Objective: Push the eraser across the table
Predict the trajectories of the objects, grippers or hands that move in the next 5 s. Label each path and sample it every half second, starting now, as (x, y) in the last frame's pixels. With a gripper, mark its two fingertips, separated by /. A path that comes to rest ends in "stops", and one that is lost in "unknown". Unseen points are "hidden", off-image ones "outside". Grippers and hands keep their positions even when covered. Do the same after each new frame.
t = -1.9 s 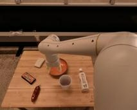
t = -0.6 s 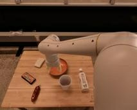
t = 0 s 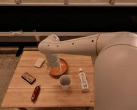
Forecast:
black eraser with orange label: (28, 78) (28, 78) (28, 78) (28, 78) (28, 78) (28, 78) (28, 77) (28, 75) (28, 74) (31, 73) (32, 73)
robot's right gripper: (48, 73)/(61, 71) (42, 74)/(56, 72) (28, 81)/(42, 77) (30, 84)/(35, 82) (33, 85)/(34, 84) (32, 85)/(33, 84) (30, 84)/(31, 83) (26, 83)/(27, 82) (22, 81)/(23, 81) (22, 77)/(23, 77) (23, 76)/(24, 76)

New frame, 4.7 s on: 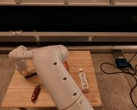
black eraser with orange label: (32, 73) (32, 73) (32, 73) (32, 73) (32, 73) (32, 73) (32, 73) (31, 73) (29, 73) (27, 72) (25, 71)
robot's right gripper: (23, 76)/(24, 76) (23, 78)/(24, 77) (28, 77)/(29, 76) (34, 74)/(35, 73) (36, 74)/(37, 73) (37, 75)/(37, 75) (38, 75)/(39, 75) (35, 75)/(36, 75) (32, 75)/(32, 75) (29, 75)/(29, 75) (27, 73)/(27, 73)

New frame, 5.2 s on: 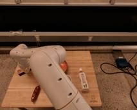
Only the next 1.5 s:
black eraser with orange label: (24, 71) (22, 69) (21, 69) (21, 68)
robot's right gripper: (26, 73)/(27, 73) (23, 72)/(23, 72) (21, 71)/(22, 71) (20, 72)/(27, 69)

